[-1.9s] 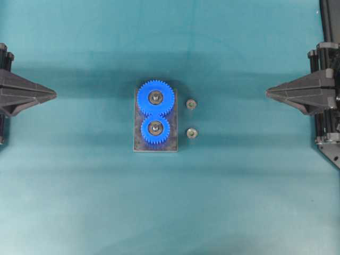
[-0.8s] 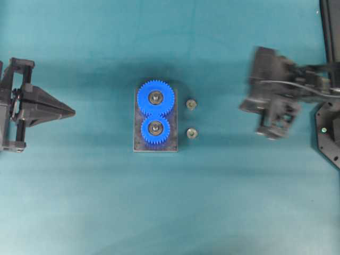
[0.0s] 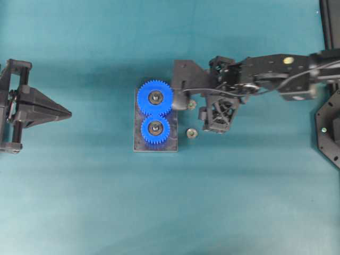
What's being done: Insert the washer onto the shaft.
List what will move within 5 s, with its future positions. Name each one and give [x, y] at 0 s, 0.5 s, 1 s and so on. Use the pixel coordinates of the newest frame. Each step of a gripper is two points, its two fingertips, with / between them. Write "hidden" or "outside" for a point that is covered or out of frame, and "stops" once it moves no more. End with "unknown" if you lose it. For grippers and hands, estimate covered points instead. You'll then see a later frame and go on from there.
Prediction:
small metal washer: [191, 105] [191, 105] [191, 105] [191, 105] [191, 105] hidden hidden hidden hidden hidden [156, 97]
robot's left gripper: [67, 111]/[66, 113] [62, 111]/[62, 113] [61, 110]/[60, 112] [59, 110]/[59, 112] [56, 109]/[56, 111] stops
robot's right gripper: [200, 118]/[202, 95] [190, 117]/[193, 95] [189, 116]/[192, 95] [189, 112]/[190, 102] [188, 106]/[190, 96] [176, 101]/[177, 90] [156, 100]/[157, 88] [153, 99]/[154, 88] [154, 100]/[155, 89] [154, 101]/[155, 90] [157, 109]/[160, 81]

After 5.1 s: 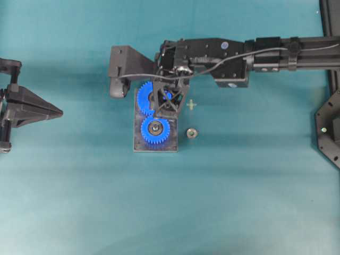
robot's right gripper: [157, 107]/[161, 80] [181, 117]/[184, 87] [193, 141]/[196, 113] [190, 149]/[193, 124] [190, 147]/[193, 122] [190, 145]/[193, 124] [191, 141]/[193, 127] [195, 137]/[197, 127] [175, 126]/[177, 114] [155, 129]/[156, 117] [153, 133]/[153, 122]

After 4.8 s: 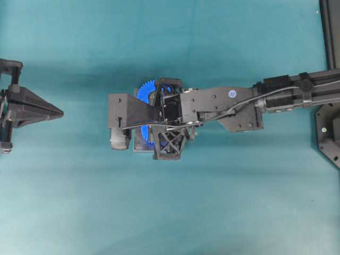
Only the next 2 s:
robot's right gripper: [153, 133]/[153, 121] [154, 134]/[154, 122] [154, 134]/[155, 122] [155, 139]/[156, 114] [154, 138]/[155, 113]

